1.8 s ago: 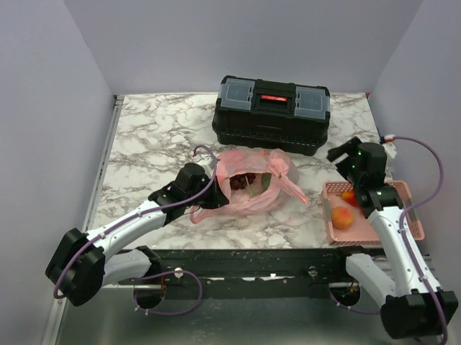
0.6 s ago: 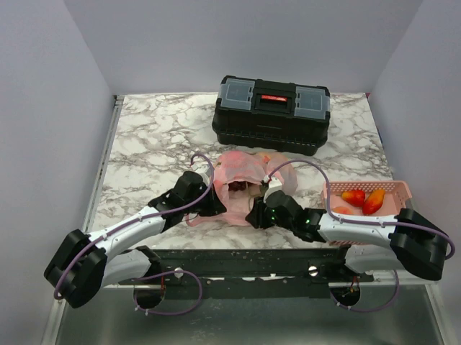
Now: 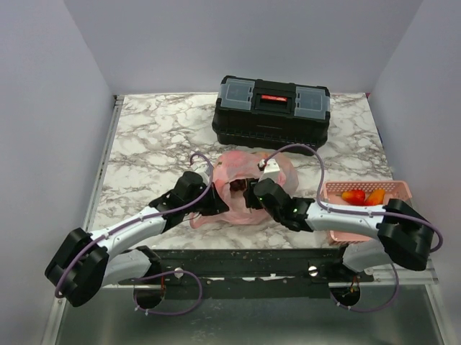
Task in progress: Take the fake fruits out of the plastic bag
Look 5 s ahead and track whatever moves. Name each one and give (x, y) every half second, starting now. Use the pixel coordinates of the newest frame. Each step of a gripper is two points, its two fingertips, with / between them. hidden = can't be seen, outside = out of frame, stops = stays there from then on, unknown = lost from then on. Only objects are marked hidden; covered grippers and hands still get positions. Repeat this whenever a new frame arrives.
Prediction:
green melon: hidden hidden hidden hidden (249, 196) (247, 191) (251, 181) (276, 172) (347, 184) (377, 193) (377, 208)
robot's right gripper: (244, 193)/(255, 191) (242, 195)/(251, 192) (247, 191)/(247, 191) (247, 192)/(247, 192) (234, 199)/(234, 199) (226, 179)/(226, 179) (231, 163)/(231, 163) (256, 146)/(256, 146) (330, 147)/(330, 147) (368, 153)/(368, 153) (398, 173)/(398, 173)

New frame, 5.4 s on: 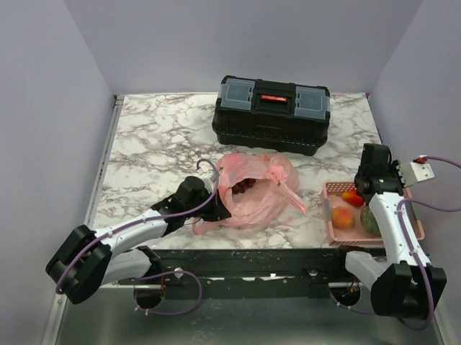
robot's right gripper: (396, 183)/(396, 183) (383, 184)/(387, 195) (370, 147)/(384, 168) (281, 149)/(303, 155) (235, 181)/(249, 176) (239, 190)/(245, 187) (237, 190)/(244, 188) (233, 187)/(240, 186) (230, 185)/(238, 184) (234, 183)/(235, 183) (240, 190)/(240, 190)

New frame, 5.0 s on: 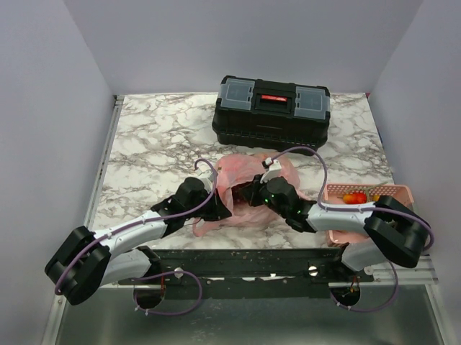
dark red grape bunch: (241, 190) (244, 194) (246, 180) (272, 161) (325, 160) (335, 175) (334, 180) (344, 172) (356, 183) (349, 196) (346, 201)
orange peach: hidden hidden hidden (343, 219) (343, 219) (343, 219) (343, 219) (343, 219) (343, 219) (343, 226) (343, 230)
robot's right gripper: (240, 190)/(240, 190) (244, 189)/(244, 189) (248, 175)/(248, 175) (270, 148)/(270, 148) (327, 148)/(327, 148) (353, 170)/(353, 170) (341, 173)/(341, 173) (360, 161)/(360, 161) (372, 170)/(372, 170) (358, 186)/(358, 186) (356, 189)/(358, 193)

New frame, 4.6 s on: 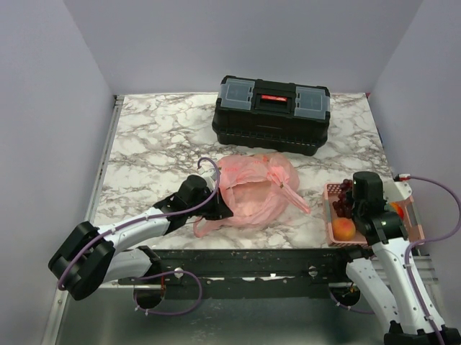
robot's left gripper: (233, 213)/(233, 213) (233, 213)/(233, 213) (233, 214)/(233, 214) (234, 211)/(234, 211) (236, 208)/(236, 208) (243, 217)/(243, 217) (241, 212)/(241, 212) (244, 198)/(244, 198) (227, 224)/(227, 224) stops
robot's right gripper: (357, 190)/(357, 190) (356, 190)/(357, 193) (325, 172)/(333, 179) (256, 171)/(264, 169) (242, 195)/(252, 192) (283, 207)/(292, 211) (256, 195)/(267, 194) (240, 189)/(252, 188) (234, 190)/(253, 187) (228, 185)/(248, 182) (227, 182)/(246, 180)

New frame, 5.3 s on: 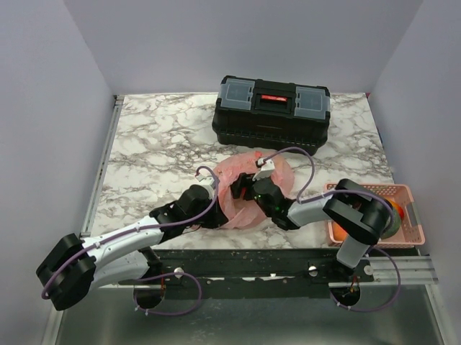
green melon: (382, 220) hidden (381, 218) (381, 218) (381, 218) (381, 218) (378, 221) (375, 225) (371, 224) stops
red apple: (243, 187) (250, 187) (261, 184) (293, 169) (328, 162) hidden hidden hidden hidden hidden hidden
robot's left gripper: (228, 220)/(228, 220) (231, 215)/(231, 215) (231, 216)/(231, 216) (233, 215)/(233, 215) (234, 214)/(234, 214) (236, 214)/(236, 214) (236, 214)/(237, 214) (237, 216)/(237, 216) (238, 216)/(239, 216) stops
robot's right gripper: (231, 182)/(247, 180) (243, 189)/(258, 185) (254, 188)/(268, 182) (281, 171)/(300, 172) (320, 158)/(338, 168) (341, 158)/(356, 173) (379, 171)/(388, 189) (398, 189)/(401, 209) (399, 191)/(401, 211) (390, 181)/(395, 207) (378, 169)/(386, 195)

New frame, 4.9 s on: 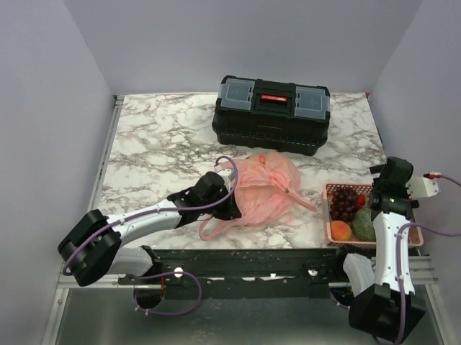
pink plastic bag: (260, 190) (260, 190) (259, 190) (257, 191) (253, 191) (253, 191) (250, 192) (249, 192) (249, 192) (254, 192) (262, 193)
robot's left gripper: (241, 215)/(241, 215) (241, 215)/(241, 215) (241, 214)/(241, 214) (235, 211)/(235, 211) (230, 215)/(230, 215) (224, 211)/(235, 213) (199, 181)/(218, 183) (193, 167)/(207, 162) (204, 174)/(214, 168) (217, 190)/(226, 183) (227, 192)/(235, 185)
robot's right gripper: (382, 171)/(389, 197) (349, 159)/(362, 181) (276, 165)/(296, 170) (240, 197)/(249, 194) (238, 199)/(246, 196) (240, 195)/(249, 193) (239, 196)/(249, 194) (238, 196)/(248, 193) (234, 193)/(245, 191) (233, 191)/(244, 189) (237, 191)/(248, 190)

